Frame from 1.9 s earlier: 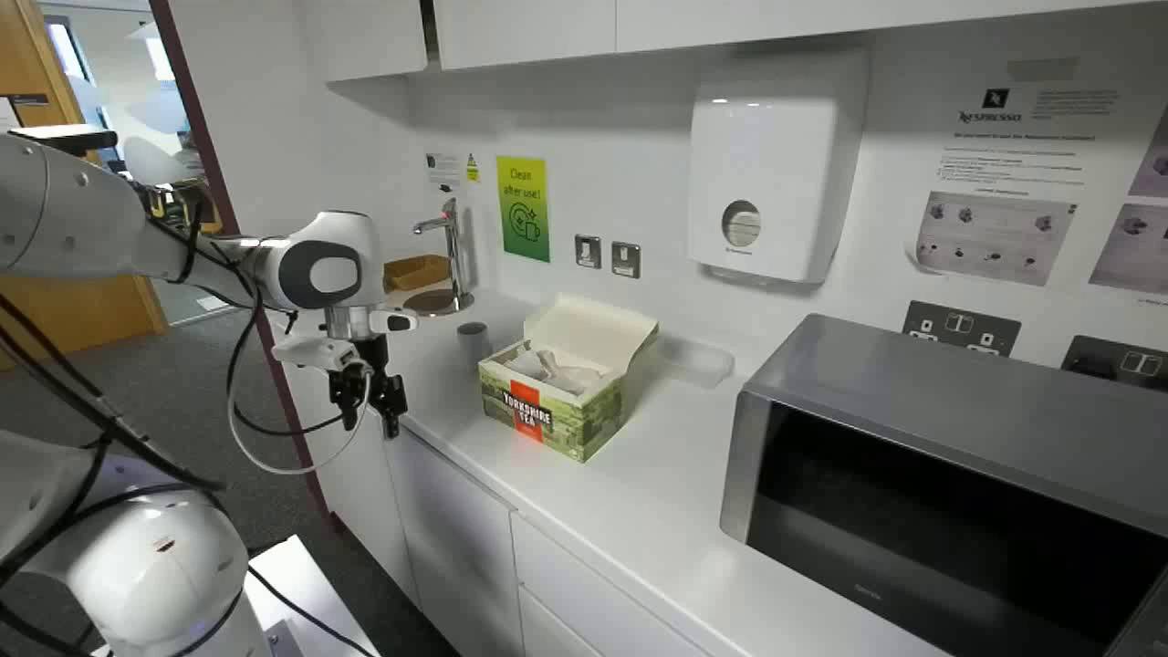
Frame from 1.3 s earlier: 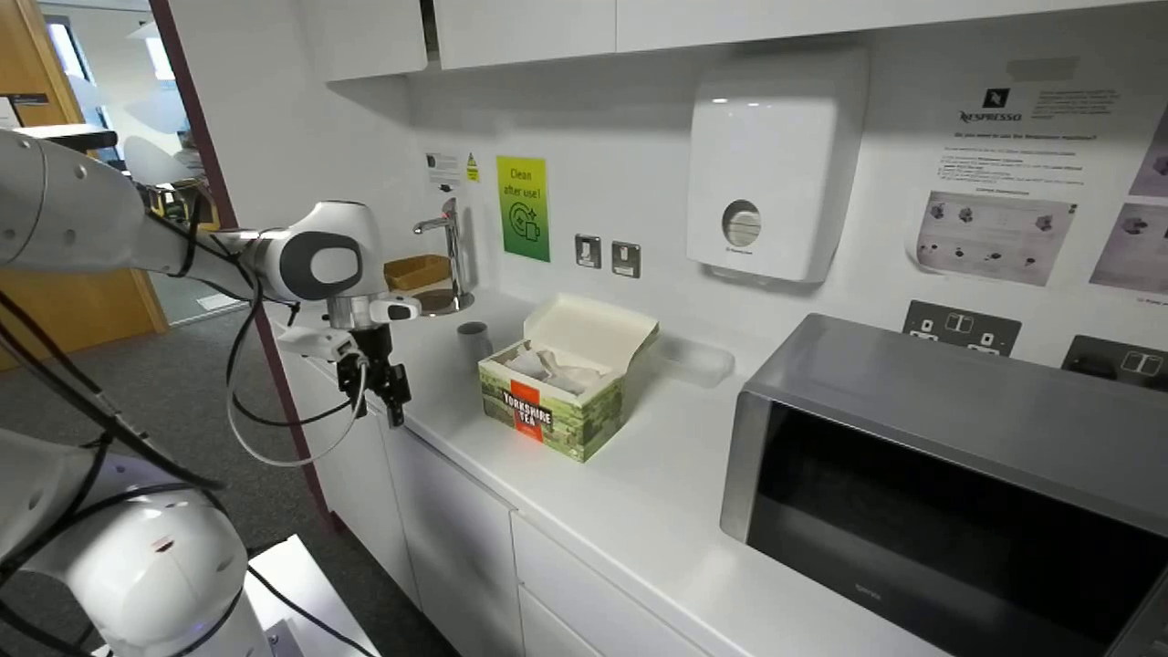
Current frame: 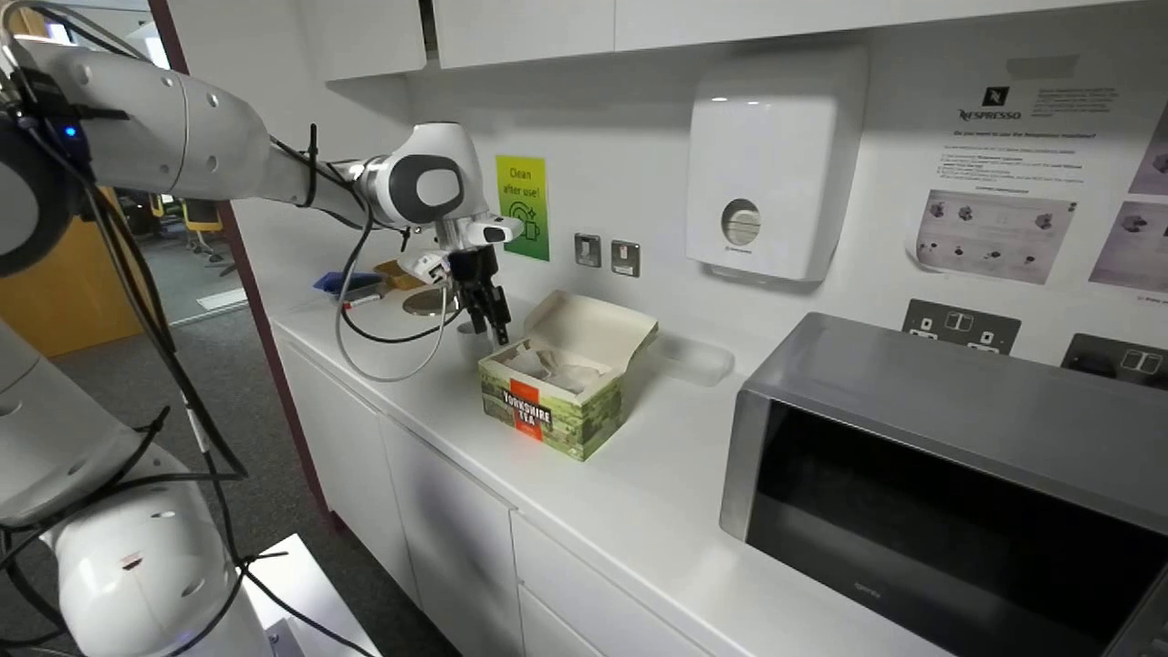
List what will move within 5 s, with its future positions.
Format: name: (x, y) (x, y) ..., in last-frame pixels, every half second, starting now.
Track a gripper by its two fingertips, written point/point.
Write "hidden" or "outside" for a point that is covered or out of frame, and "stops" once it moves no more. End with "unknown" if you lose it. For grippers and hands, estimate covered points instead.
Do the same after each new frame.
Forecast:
gripper: (504, 347)/(483, 334) (505, 350)/(484, 338) (520, 355)/(501, 344) (534, 352)/(516, 341) (539, 361)/(520, 351) (541, 364)/(522, 354) (537, 364)/(518, 354) (540, 368)/(522, 359) (538, 371)/(531, 368) (534, 369)/(534, 369) (528, 344)/(528, 344)

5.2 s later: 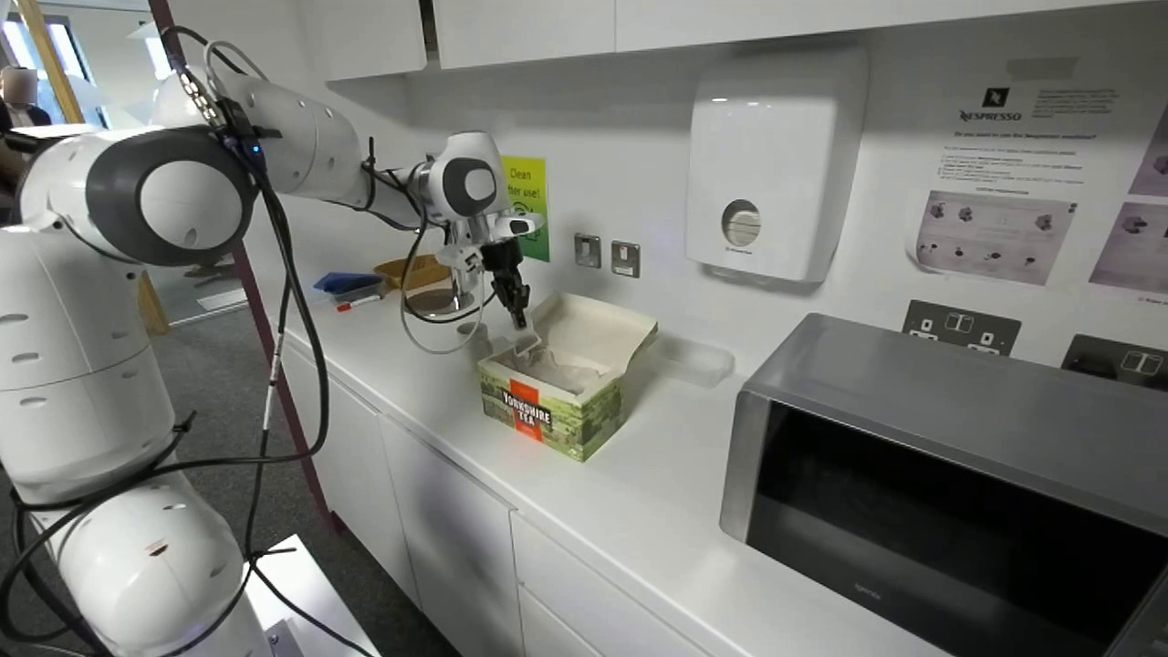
white tea bag: (526, 339) (506, 327) (486, 315) (479, 316) (473, 316) (471, 313) (476, 317) (477, 322) stops
gripper: (522, 329)/(522, 329) (501, 315)/(500, 315) (485, 308)/(485, 308) (478, 311)/(478, 311) (473, 306)/(473, 306) (469, 303)/(469, 303) (480, 309)/(479, 309) (480, 317)/(480, 317) (476, 318)/(475, 318) stops

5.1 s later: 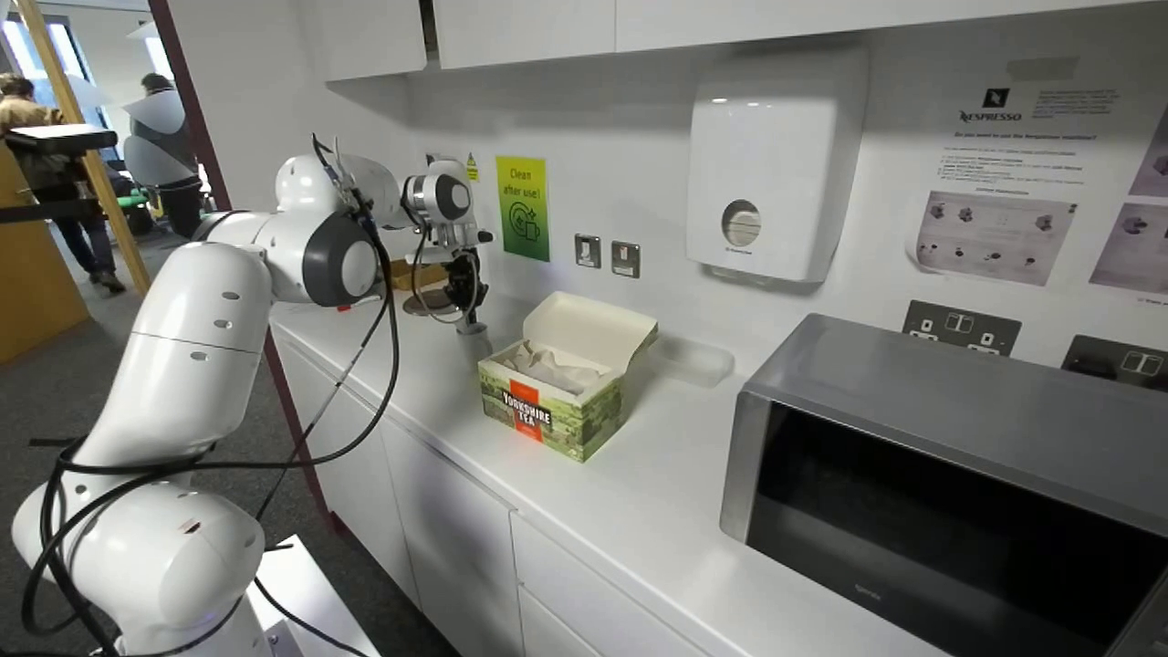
gripper: (472, 326)/(471, 326) (471, 330)/(471, 330) (475, 334)/(469, 333) (480, 325)/(459, 324) (479, 297)/(452, 296) (523, 299)/(498, 298) (554, 330)/(530, 325) (551, 340)/(528, 334) stops

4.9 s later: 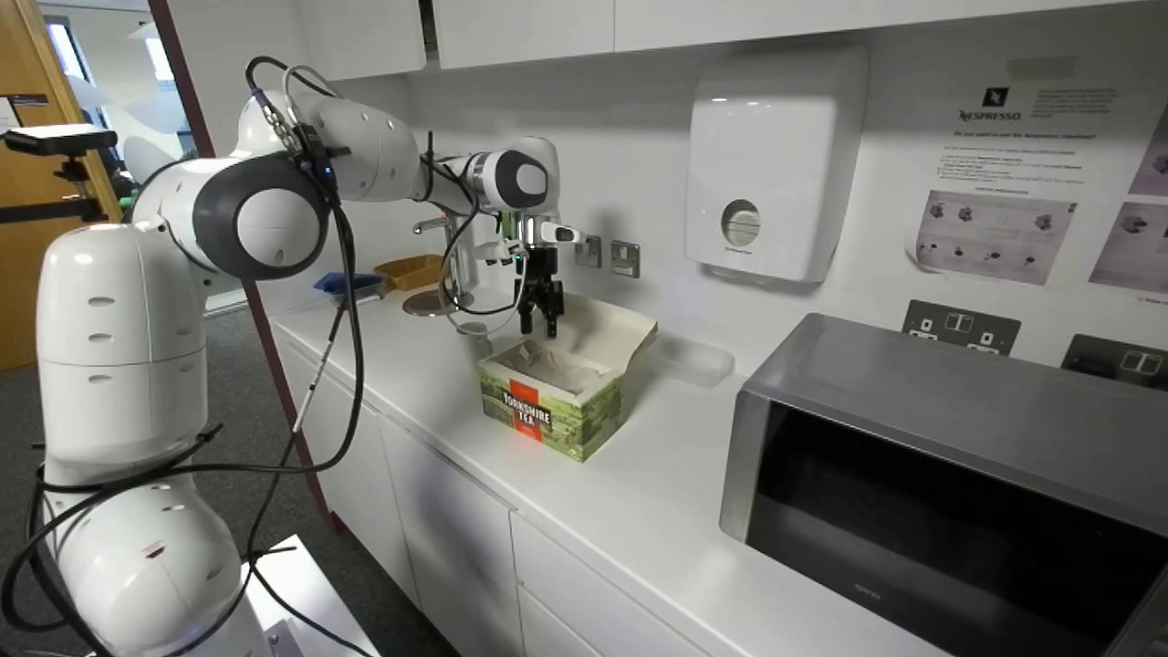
gripper: (551, 341)/(528, 335) (551, 341)/(528, 335) (551, 341)/(528, 335) (547, 348)/(524, 342) (547, 350)/(524, 345) (560, 354)/(537, 348) (579, 362)/(549, 357) (586, 369)/(555, 364) stops

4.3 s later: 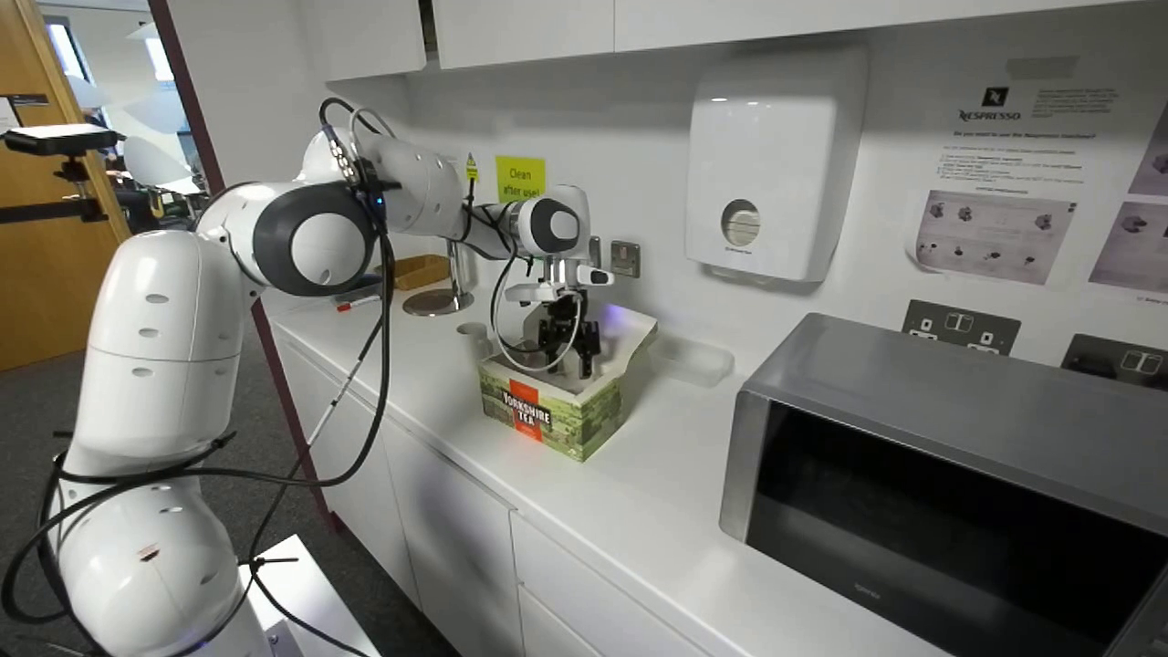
gripper: (585, 380)/(554, 375) (584, 377)/(553, 371) (584, 376)/(553, 371) (583, 382)/(552, 376) (580, 388)/(555, 382) (578, 397)/(560, 392) (585, 398)/(559, 392) (584, 402)/(559, 396) (576, 405)/(567, 402) (574, 400)/(574, 400) (574, 380)/(573, 380)

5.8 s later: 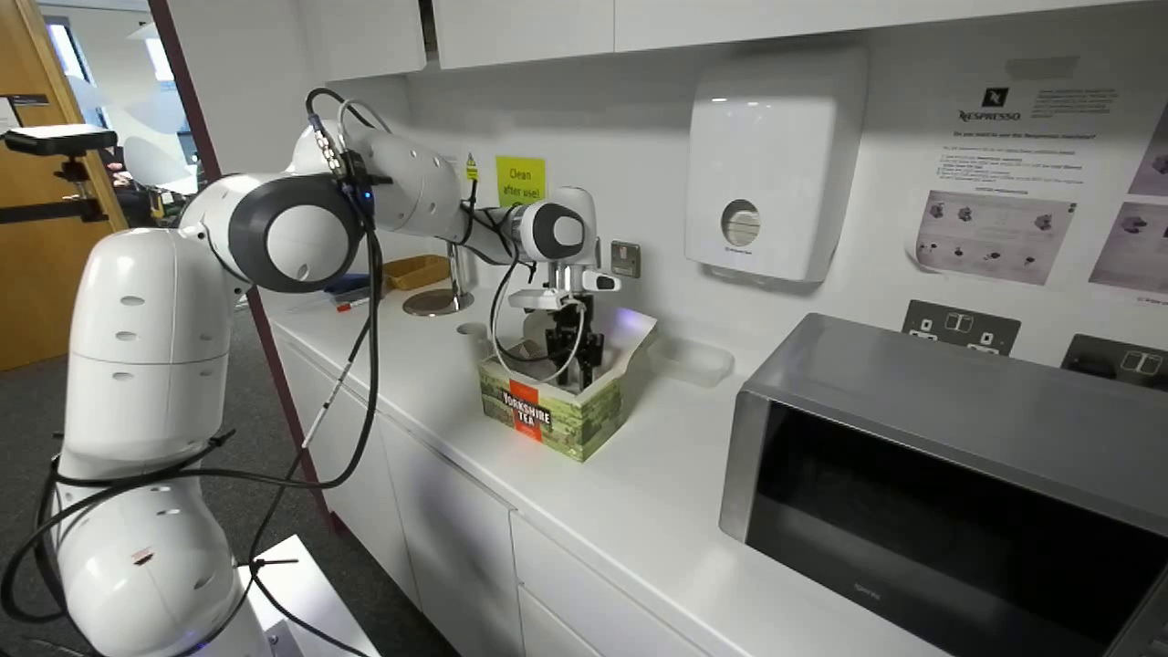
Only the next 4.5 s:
gripper: (586, 391)/(564, 386) (588, 403)/(561, 396) (585, 405)/(564, 400) (576, 404)/(573, 403) (577, 394)/(573, 393) (576, 379)/(573, 378) (577, 379)/(571, 377) (575, 378)/(573, 378) (574, 368)/(573, 368) (574, 359)/(571, 358)

